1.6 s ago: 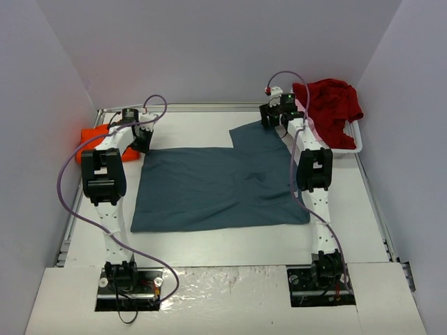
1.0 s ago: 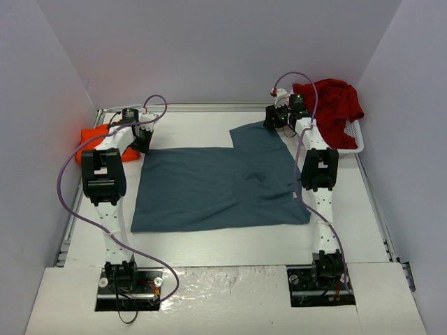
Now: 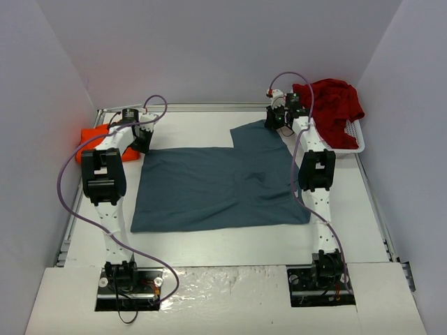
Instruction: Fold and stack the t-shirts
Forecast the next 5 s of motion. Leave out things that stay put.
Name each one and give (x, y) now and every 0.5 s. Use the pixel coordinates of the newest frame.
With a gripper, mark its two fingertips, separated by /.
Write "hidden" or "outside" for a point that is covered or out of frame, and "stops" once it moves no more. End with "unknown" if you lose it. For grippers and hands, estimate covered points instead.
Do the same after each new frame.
dark teal t-shirt: (223, 183) (223, 182) (223, 182) (223, 181) (223, 182) (223, 183) (222, 186) (222, 191) (222, 194) (221, 197) (220, 199)
left gripper: (145, 153)/(148, 152) (144, 149)/(147, 148) (143, 147)/(146, 146) (142, 147)/(145, 147) (141, 149)/(144, 148) (140, 155)/(143, 153) (138, 162)/(141, 161) (136, 170)/(139, 168) (135, 175)/(138, 173) (135, 181)/(138, 179) (135, 184)/(138, 182)
right gripper: (266, 127)/(269, 128) (264, 127)/(267, 129) (264, 126)/(267, 127) (267, 123)/(270, 124) (270, 125)/(272, 126) (275, 129)/(277, 130) (279, 134)/(282, 135) (282, 142)/(285, 142) (285, 150)/(288, 150) (286, 159)/(288, 160) (285, 170)/(288, 170)

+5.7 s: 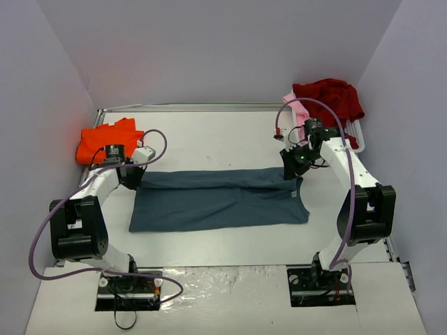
left gripper: (136, 189)/(139, 187) (137, 192)/(143, 184) (135, 193)/(149, 171) (132, 191)/(146, 167) (131, 192)/(144, 167) (131, 193)/(143, 167) (131, 193)/(142, 167) (130, 194)/(142, 167) (131, 197)/(143, 171) stops
right gripper: (284, 179)/(287, 179) (281, 185)/(284, 184) (279, 189)/(283, 189) (282, 197)/(287, 196) (283, 203)/(287, 202) (277, 195)/(281, 194) (270, 187)/(273, 186) (271, 187)/(274, 186) (264, 194)/(266, 194) (265, 211)/(268, 210) (259, 219)/(262, 218)

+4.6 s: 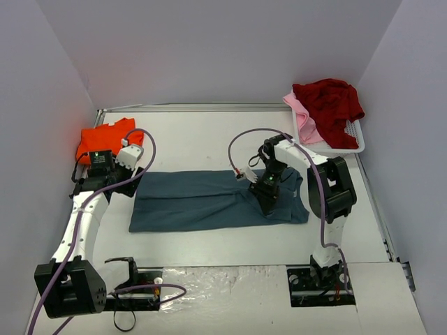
left gripper: (131, 198)/(143, 171) (133, 200)/(144, 173) (133, 200)/(144, 173) (131, 197)/(141, 171) (132, 188)/(140, 162) (138, 193)/(145, 164) (138, 197)/(145, 169) (138, 200)/(145, 172) stops
right gripper: (265, 214)/(268, 213) (258, 220)/(261, 220) (257, 225)/(260, 224) (263, 209)/(268, 207) (284, 183)/(294, 184) (297, 187)/(310, 188) (308, 183)/(324, 181) (308, 182)/(325, 180) (305, 187)/(321, 184) (285, 193)/(300, 186) (287, 192)/(299, 188)

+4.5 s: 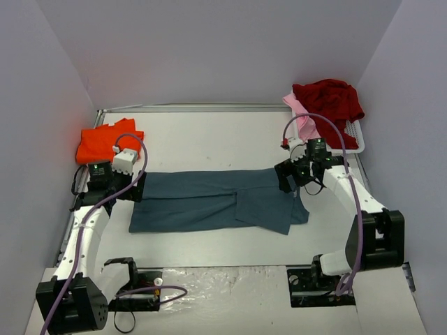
dark teal t-shirt: (219, 200) (219, 200) (219, 200) (219, 200) (219, 199) (218, 195) (215, 187) (202, 189) (191, 193) stops
left gripper: (140, 202)/(146, 174) (139, 201)/(146, 173) (139, 201)/(145, 173) (139, 201)/(145, 173) (139, 201)/(145, 173) (138, 200)/(145, 172) (137, 199)/(143, 171) (135, 199)/(140, 170) (133, 199)/(137, 171) stops
right gripper: (285, 193)/(300, 186) (287, 192)/(299, 188) (288, 191)/(298, 189) (289, 193)/(295, 192) (288, 193)/(291, 192) (282, 178)/(286, 177) (272, 153)/(276, 152) (248, 141)/(251, 141) (227, 133)/(231, 134) (227, 132)/(233, 135) (228, 146)/(237, 148)

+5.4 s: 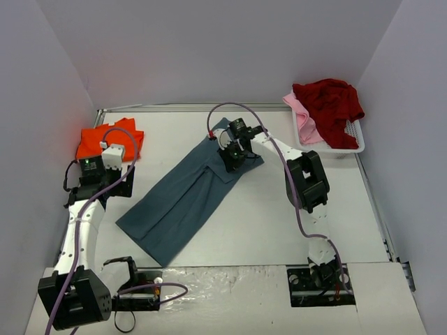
dark teal t-shirt: (191, 192) (191, 192) (195, 182) (204, 173) (209, 169) stops
left gripper: (130, 196)/(134, 167) (130, 197)/(134, 167) (130, 197)/(135, 168) (131, 197)/(135, 168) (131, 198)/(136, 168) (132, 198)/(136, 169) (131, 197)/(135, 169) (127, 195)/(128, 166) (123, 192)/(122, 164) (119, 192)/(116, 163) (119, 192)/(115, 163)
right gripper: (228, 172)/(238, 167) (230, 176)/(235, 172) (233, 157)/(236, 156) (234, 145)/(238, 144) (233, 149)/(238, 148) (231, 162)/(238, 159) (227, 175)/(237, 172) (209, 193)/(225, 195) (192, 212)/(213, 219) (183, 219)/(207, 224) (180, 219)/(204, 224)

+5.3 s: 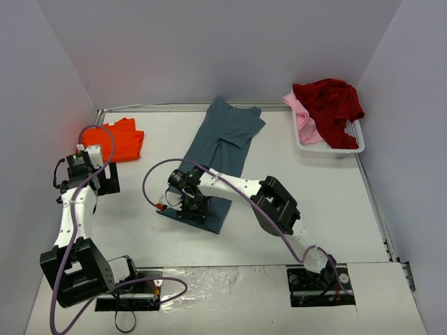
right gripper: (181, 218)/(203, 222) (184, 215)/(201, 219) (185, 212)/(200, 214) (186, 211)/(201, 213) (187, 211)/(202, 212) (187, 212)/(203, 214) (187, 214)/(204, 215) (181, 223)/(210, 223) (194, 191)/(217, 197) (216, 164)/(231, 174) (220, 163)/(234, 175)

